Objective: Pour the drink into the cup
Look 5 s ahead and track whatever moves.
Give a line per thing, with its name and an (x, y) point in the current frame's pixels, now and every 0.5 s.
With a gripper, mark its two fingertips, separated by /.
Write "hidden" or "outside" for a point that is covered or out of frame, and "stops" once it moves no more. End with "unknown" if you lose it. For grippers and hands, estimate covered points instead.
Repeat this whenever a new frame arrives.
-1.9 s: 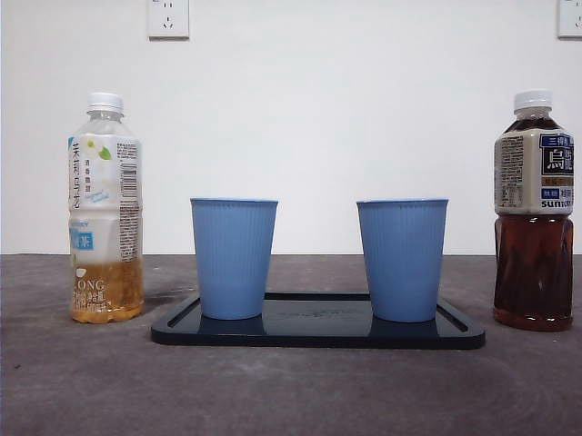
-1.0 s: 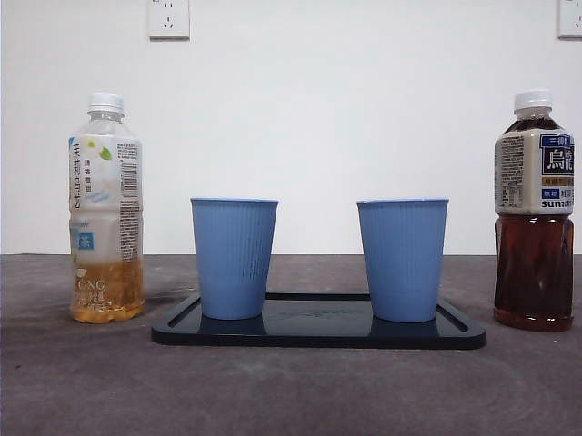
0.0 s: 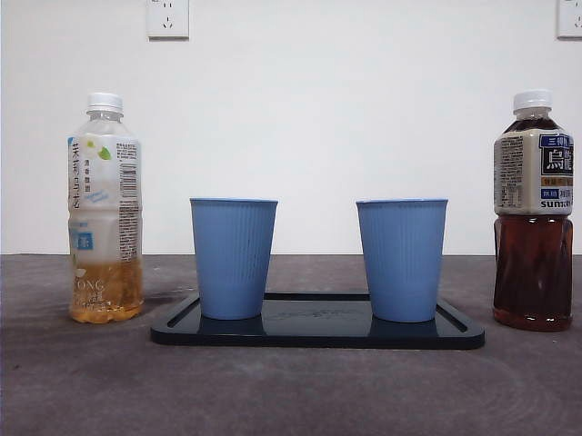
dark oolong tea bottle: (534, 215) (534, 215) (534, 215) (534, 215) (534, 215) (535, 215) (522, 139) (538, 134) (538, 156) (542, 151) (543, 149)
right gripper: outside outside (527, 88)/(580, 111) (505, 155)/(580, 173) (480, 209)/(562, 220) (495, 223)/(545, 229) (485, 156)/(537, 153) (538, 169)/(559, 157) (554, 193)/(558, 177) (558, 188)/(563, 173) (558, 186)/(564, 171)

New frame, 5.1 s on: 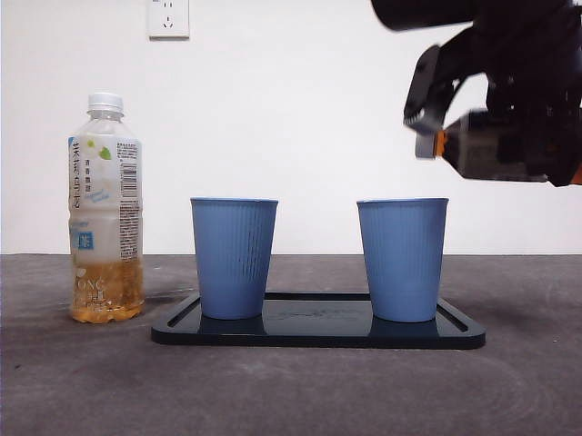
dark oolong tea bottle: (543, 148) (538, 36) (529, 126) (530, 193) (527, 215) stops
left gripper: outside outside outside outside outside outside outside outside (98, 93)/(21, 130) (137, 158)/(62, 184) (158, 196)/(85, 214)
right gripper: (557, 185)/(564, 171) (512, 64)/(560, 63) (488, 145)/(542, 148) (490, 203)/(543, 207) (487, 223)/(543, 226) (477, 175)/(553, 182) (483, 96)/(557, 114) outside outside outside outside

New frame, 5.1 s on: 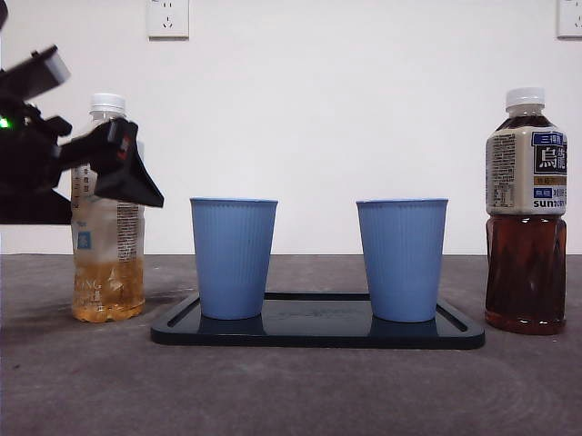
white-labelled jasmine tea bottle: (108, 213) (109, 213) (104, 212) (79, 191) (63, 129) (69, 130) (89, 147) stops
left gripper: (162, 203)/(89, 220) (164, 221)/(99, 234) (147, 221)/(98, 229) (122, 206)/(69, 210) (97, 155)/(51, 156) (79, 168)/(55, 165) (77, 190)/(69, 179) stops

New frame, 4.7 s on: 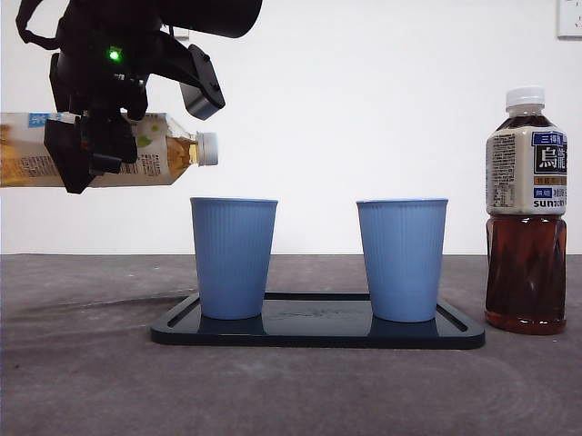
white-labelled jasmine tea bottle: (95, 150) (91, 147) (88, 60) (70, 143) (104, 186) (106, 212) (113, 213) stops
left gripper: (75, 192)/(75, 180) (74, 190)/(71, 178) (116, 94)/(71, 87) (113, 164)/(57, 166) (143, 201)/(89, 205) (145, 224)/(91, 229) (157, 201)/(86, 213) outside outside outside outside

